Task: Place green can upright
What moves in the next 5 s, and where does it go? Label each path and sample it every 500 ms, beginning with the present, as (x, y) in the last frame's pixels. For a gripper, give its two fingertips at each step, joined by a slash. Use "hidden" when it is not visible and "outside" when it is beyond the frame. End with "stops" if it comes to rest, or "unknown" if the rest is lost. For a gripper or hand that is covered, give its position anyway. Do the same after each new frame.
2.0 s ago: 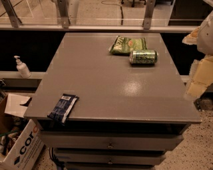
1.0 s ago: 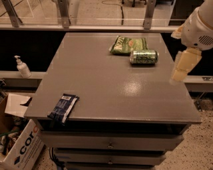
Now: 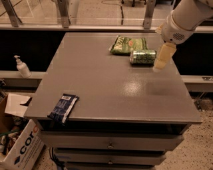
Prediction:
green can: (144, 57) (144, 57) (144, 57) (144, 57) (144, 57) (144, 57) (143, 58) (142, 56) (141, 51) (141, 47) (142, 48)
robot gripper: (156, 71)/(157, 57) (150, 71)/(151, 56) (147, 72)/(148, 55) (147, 72)/(148, 54) (150, 71)/(151, 54) (151, 71)/(152, 54) (149, 68)/(150, 55) (148, 66)/(149, 55) (147, 60)/(148, 50) (148, 57)/(148, 46) (150, 58)/(148, 47)

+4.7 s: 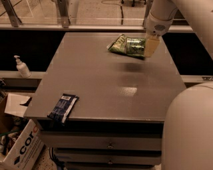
green can: (141, 47) (143, 49) (142, 52) (137, 54) (136, 55) (135, 55) (133, 52) (131, 51) (130, 51) (129, 51) (127, 50)
robot gripper: (147, 56)/(147, 46) (152, 59)/(148, 48) (154, 60)/(146, 49) (149, 61)/(138, 50) (148, 61)/(135, 50) (147, 61)/(132, 48) (143, 58)/(127, 45) (141, 56)/(124, 43) (140, 54)/(123, 42) (139, 53)/(122, 41) (136, 49)/(120, 39)

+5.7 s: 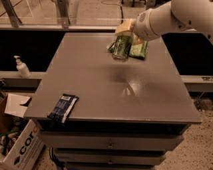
green can: (123, 46) (123, 46) (120, 46) (119, 47) (117, 47) (116, 47) (114, 48) (113, 53) (113, 57) (113, 59) (113, 59)
robot gripper: (131, 44)/(115, 35) (129, 43)/(115, 35) (123, 40)/(111, 36) (120, 39)/(109, 38) (117, 38)/(107, 39) (114, 37)/(106, 41) (110, 36)/(104, 42) (109, 40)/(104, 48) (109, 44)/(104, 52) (109, 45)/(104, 54) (109, 45)/(104, 54)

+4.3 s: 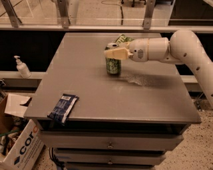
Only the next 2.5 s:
robot gripper: (109, 45)/(104, 54) (109, 45)/(104, 54) (109, 45)/(104, 54) (111, 45)/(105, 58) (116, 44)/(110, 61) (128, 40)/(122, 57)

